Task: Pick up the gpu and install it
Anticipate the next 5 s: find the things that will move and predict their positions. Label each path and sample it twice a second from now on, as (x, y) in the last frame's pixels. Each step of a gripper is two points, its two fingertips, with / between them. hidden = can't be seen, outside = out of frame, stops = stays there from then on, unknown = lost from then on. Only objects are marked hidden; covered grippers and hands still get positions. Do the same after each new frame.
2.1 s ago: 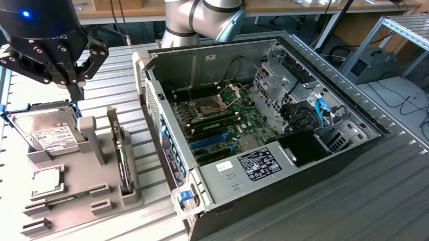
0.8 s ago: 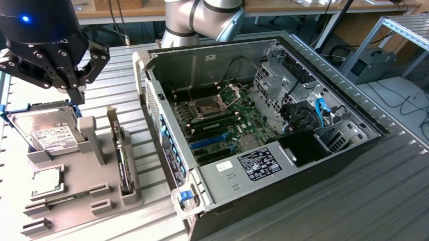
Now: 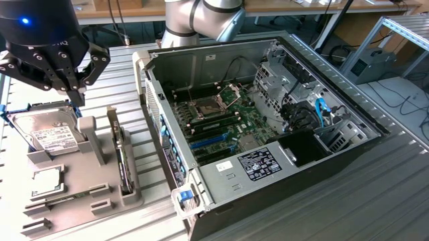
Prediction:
gripper: (131, 89)/(131, 89) (131, 90)/(131, 90) (132, 91)/(131, 91) (132, 92)/(131, 92) (132, 93)/(131, 93) (132, 95)/(132, 95) (132, 96)/(132, 96) (132, 98)/(132, 98) (132, 100)/(132, 100) (133, 102)/(132, 102) (133, 107)/(133, 107)

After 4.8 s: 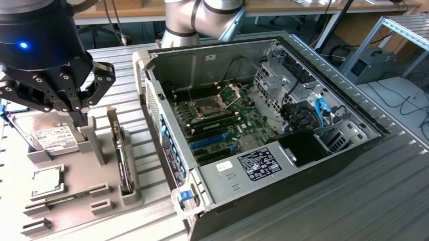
gripper: (133, 104)/(132, 104) (134, 113)/(133, 113) (134, 115)/(133, 115) (146, 114)/(121, 116) (146, 116)/(122, 118) (148, 117)/(124, 119) (149, 117)/(125, 120) stops

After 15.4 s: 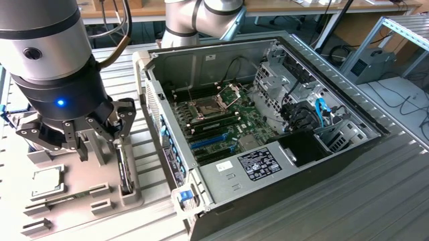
gripper: (155, 134)/(133, 137) (155, 135)/(133, 138) (156, 136)/(134, 138) (156, 137)/(134, 139) (156, 138)/(134, 140) (156, 138)/(135, 141) (157, 139)/(135, 142) stops

